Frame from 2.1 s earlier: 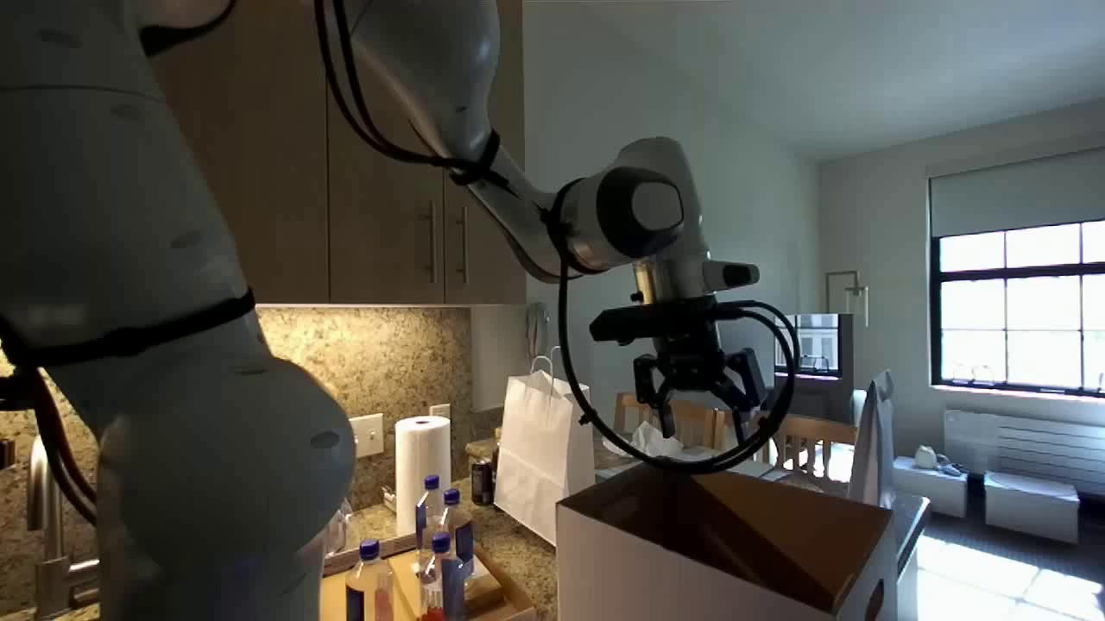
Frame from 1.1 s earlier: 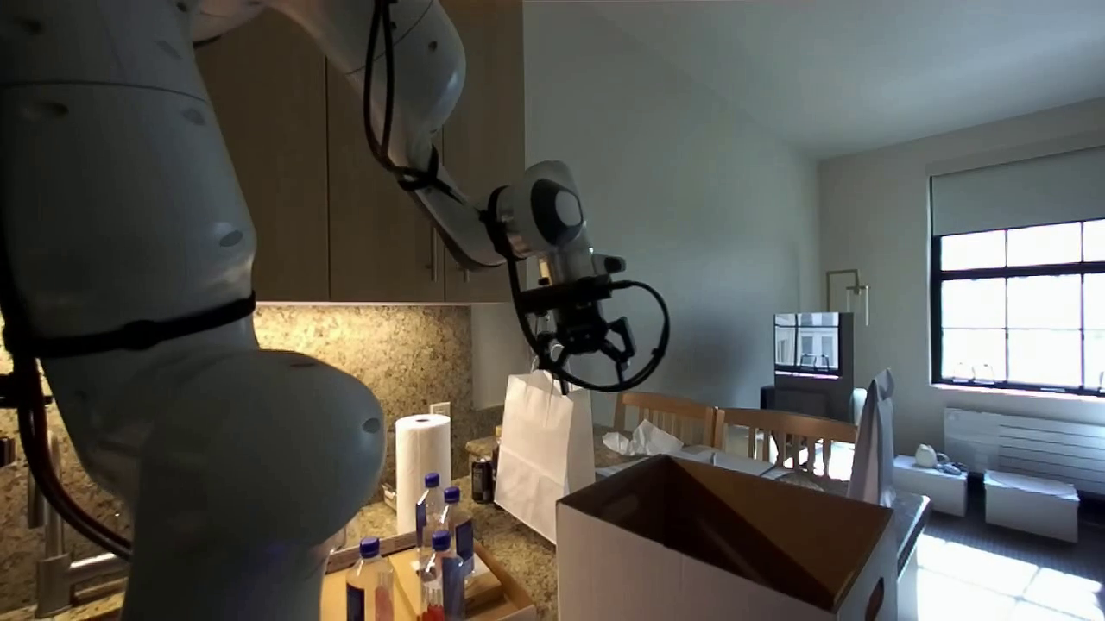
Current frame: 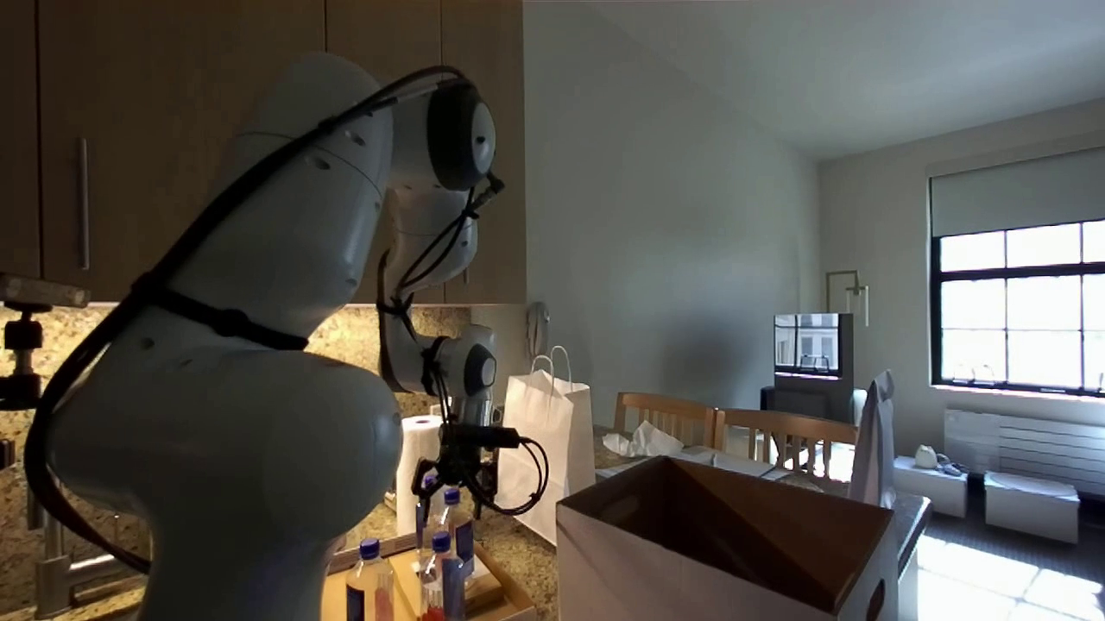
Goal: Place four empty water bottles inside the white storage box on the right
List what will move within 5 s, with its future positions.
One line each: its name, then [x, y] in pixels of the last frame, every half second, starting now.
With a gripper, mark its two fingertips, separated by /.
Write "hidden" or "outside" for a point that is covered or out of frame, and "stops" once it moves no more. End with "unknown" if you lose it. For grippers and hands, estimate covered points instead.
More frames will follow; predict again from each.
gripper: [475, 519]/[427, 520] [471, 553]/[422, 550] [467, 559]/[434, 557] [463, 558]/[437, 557] [482, 541]/[435, 543] [488, 545]/[439, 547] [472, 555]/[447, 556] [469, 554]/[449, 555] [479, 552]/[435, 555] [472, 555]/[436, 557] [462, 548]/[443, 550]

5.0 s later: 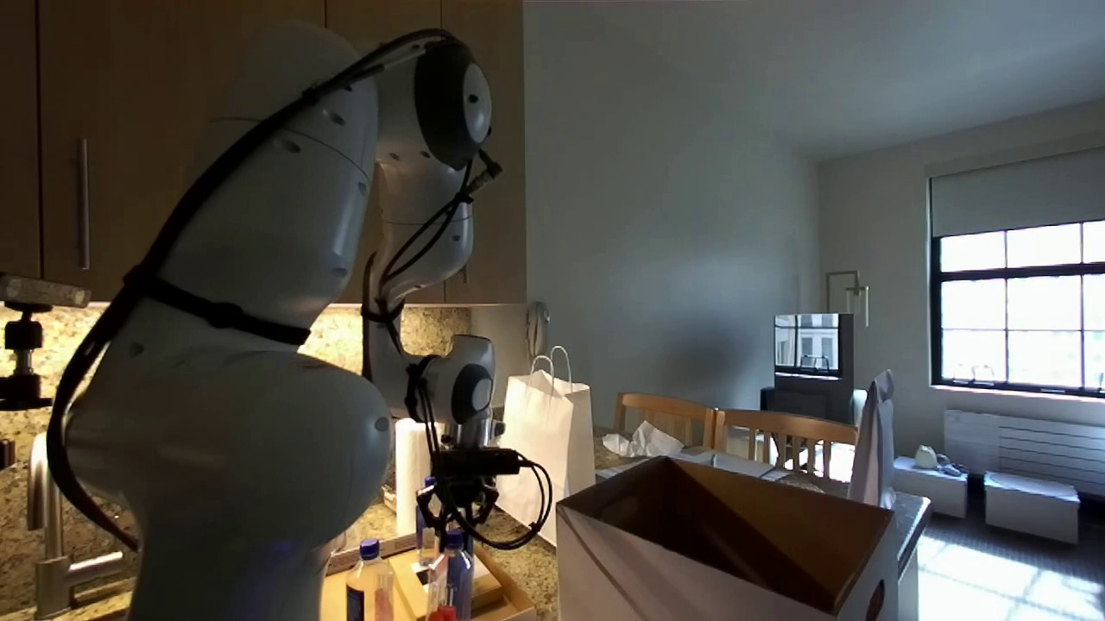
clear Fiji water bottle with blue cap: [449, 588] [462, 540] [499, 440] [595, 424] [700, 422] [786, 437] [791, 500] [790, 528] [797, 545] [804, 562] [807, 576]
gripper: [462, 548]/[443, 550] [466, 502]/[448, 508] [496, 403]/[478, 408] [574, 311]/[556, 312] [723, 307]/[701, 306] [806, 399]/[781, 396] [801, 456]/[778, 451] [802, 491]/[778, 486] [808, 502]/[784, 497] [815, 514]/[792, 510] [823, 535]/[799, 530]

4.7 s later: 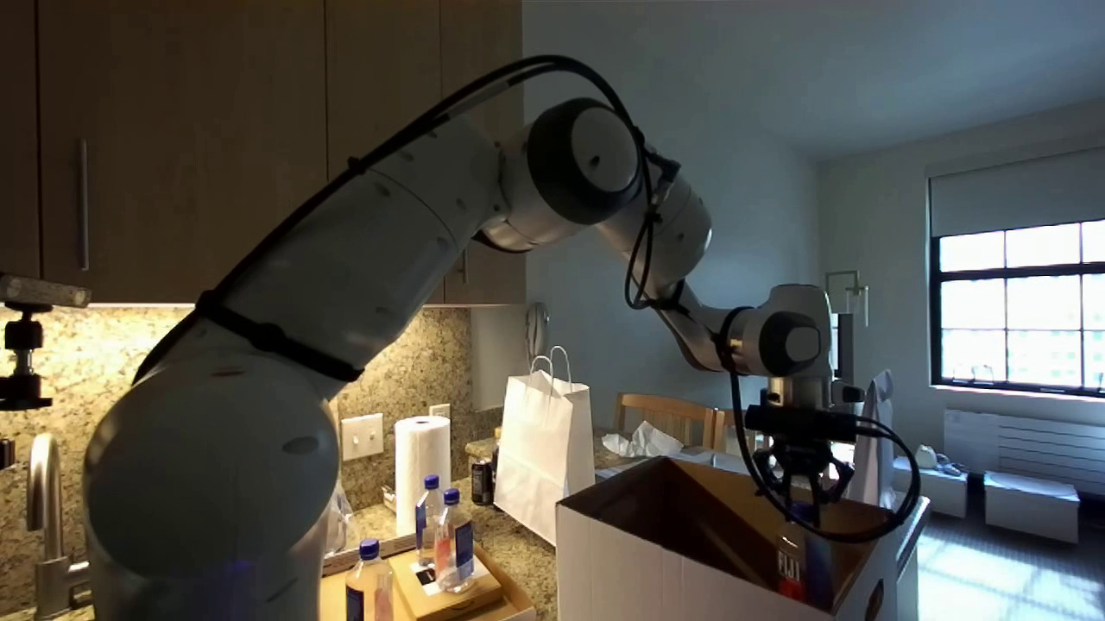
clear Fiji water bottle with blue cap: [805, 571] [808, 581] [812, 590] [812, 594] [813, 597] [816, 603] [818, 610] stops
gripper: [816, 525]/[792, 520] [829, 541]/[805, 535] [824, 546]/[801, 540] [825, 552]/[801, 546] [827, 553]/[803, 546] [836, 554]/[795, 542] [839, 553]/[792, 540] [845, 543]/[782, 526] [808, 477]/[747, 462] [700, 409]/[648, 404] [574, 400]/[530, 408]

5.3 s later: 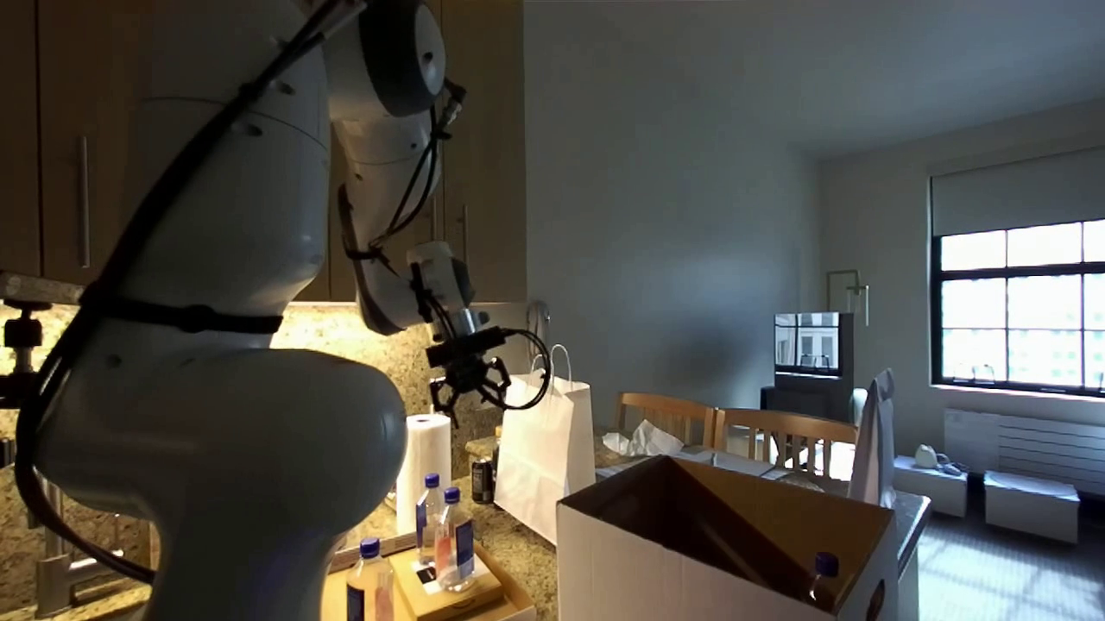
clear Fiji water bottle with blue cap: [454, 543] [454, 543] [454, 543] [454, 543] [454, 543] [456, 543] [460, 540] [478, 517] [499, 477] [521, 434] [544, 402]
gripper: [503, 411]/[461, 427] [487, 425]/[445, 440] [481, 474]/[437, 484] [474, 481]/[431, 488] [473, 497]/[433, 501] [465, 502]/[446, 504] [467, 502]/[451, 504] [480, 487]/[465, 491] [498, 437]/[484, 442] [511, 398]/[498, 405] [534, 365]/[520, 373]

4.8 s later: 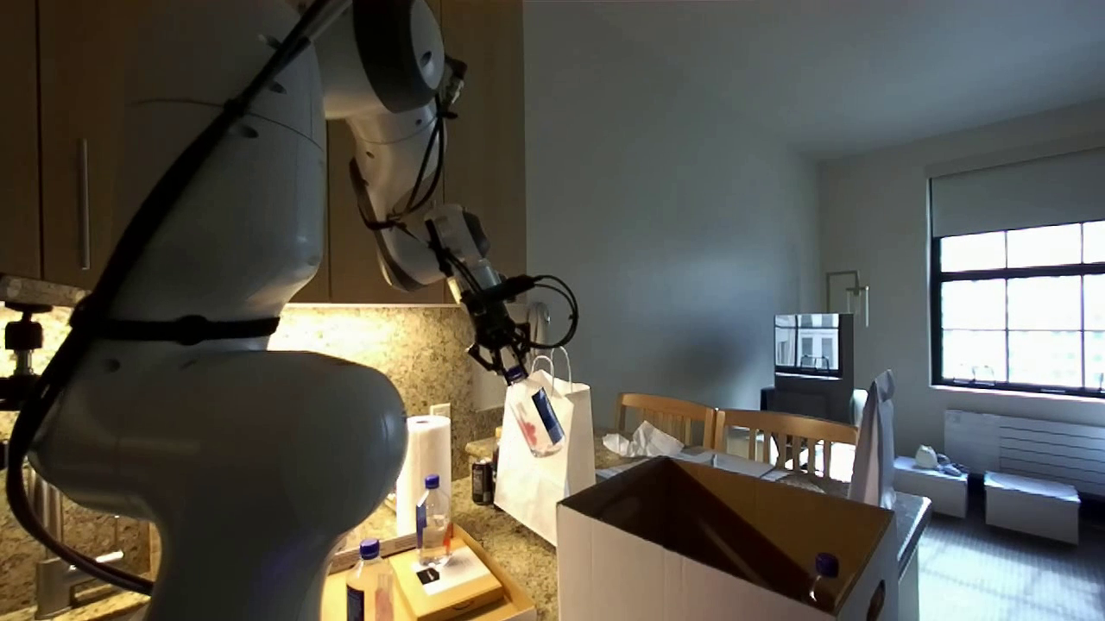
clear Fiji water bottle with blue cap: [533, 414] [559, 385] [607, 377] [662, 389] [706, 415] [731, 438] [755, 448] [767, 466] [759, 500] [758, 530] [760, 540]
gripper: [524, 378]/[510, 386] [551, 348]/[537, 355] [598, 332]/[582, 339] [656, 342]/[639, 348] [708, 372]/[692, 376] [718, 387]/[702, 391] [726, 392]/[710, 396] [783, 422]/[763, 424] [760, 454]/[741, 457] [757, 481]/[739, 484] [762, 494]/[743, 496]

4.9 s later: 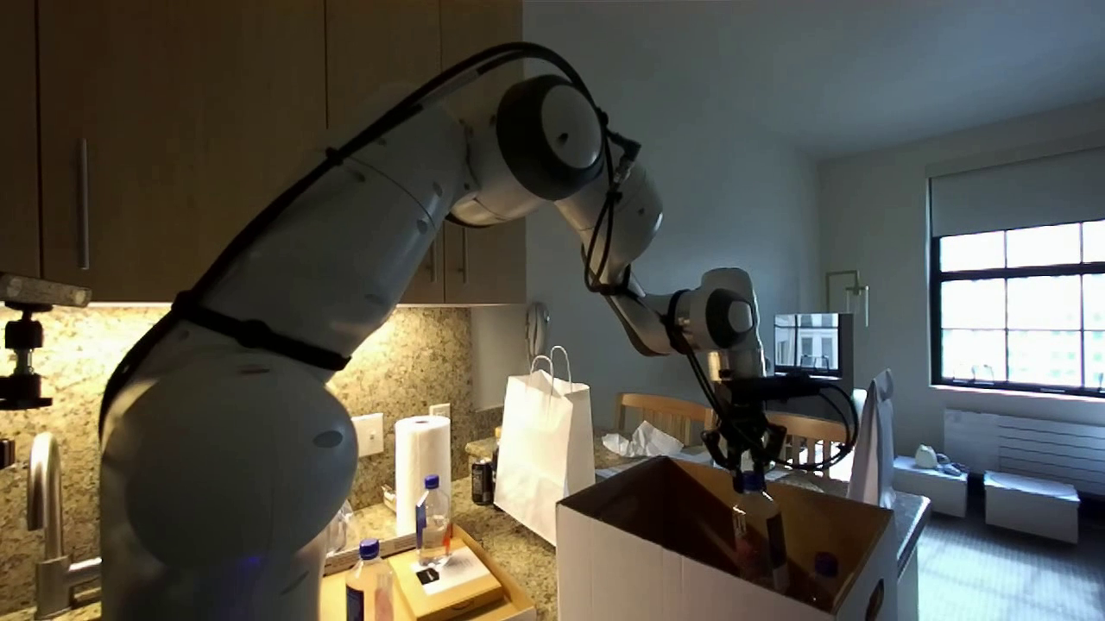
clear Fiji water bottle with blue cap: [760, 538] [763, 553] [767, 568] [772, 581] [776, 586] [778, 591] stops
gripper: [760, 490]/[741, 492] [769, 521]/[750, 522] [772, 530]/[753, 532] [778, 543]/[759, 544] [782, 548]/[763, 549] [786, 547]/[761, 549] [815, 533]/[764, 534] [838, 433]/[779, 438] [765, 366]/[715, 371] [628, 380]/[584, 382] [563, 421]/[522, 425]

